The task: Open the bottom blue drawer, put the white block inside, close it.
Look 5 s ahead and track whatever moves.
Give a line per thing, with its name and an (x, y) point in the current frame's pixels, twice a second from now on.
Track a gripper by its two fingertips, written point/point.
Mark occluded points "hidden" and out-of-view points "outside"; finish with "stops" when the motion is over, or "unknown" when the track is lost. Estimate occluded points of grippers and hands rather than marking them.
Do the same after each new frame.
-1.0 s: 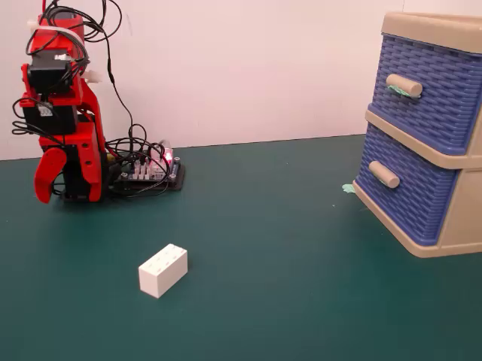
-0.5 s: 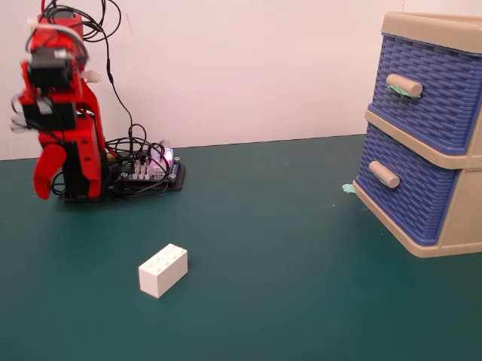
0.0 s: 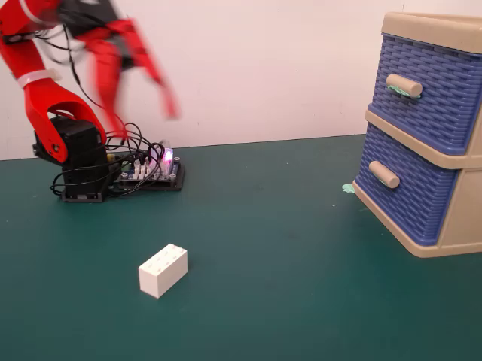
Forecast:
blue drawer with beige handle: (444, 180) (444, 180) (444, 180) (444, 180) (439, 180) (386, 183) (371, 183) (364, 183) stops
red robot gripper: (123, 139)/(174, 117) (299, 195)/(322, 156) (368, 201)/(370, 160) (379, 183)/(381, 151) (378, 184)/(380, 160) (313, 190)/(319, 167) (294, 190)/(300, 162) (197, 195)/(219, 159) (144, 223)/(183, 214) (130, 254)/(176, 261) (141, 269)/(180, 281)

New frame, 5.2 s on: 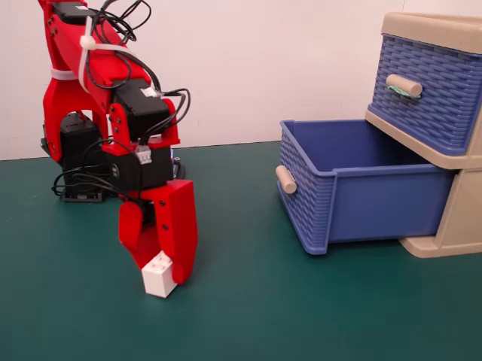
white block: (163, 271) (248, 142) (298, 65) hidden hidden hidden hidden hidden hidden hidden hidden
blue drawer with beige handle: (364, 183) (364, 183) (364, 183) (364, 183) (368, 183) (378, 183) (387, 183) (433, 181) (444, 180) stops
red robot gripper: (145, 271)/(179, 283) (234, 153)/(266, 145) (298, 102)/(330, 84) (280, 128)/(321, 117) (236, 131)/(285, 124) (253, 153)/(300, 145) (271, 175)/(316, 167) (342, 195)/(381, 171) (270, 109)/(324, 76) (68, 162)/(124, 163) (34, 193)/(87, 196)

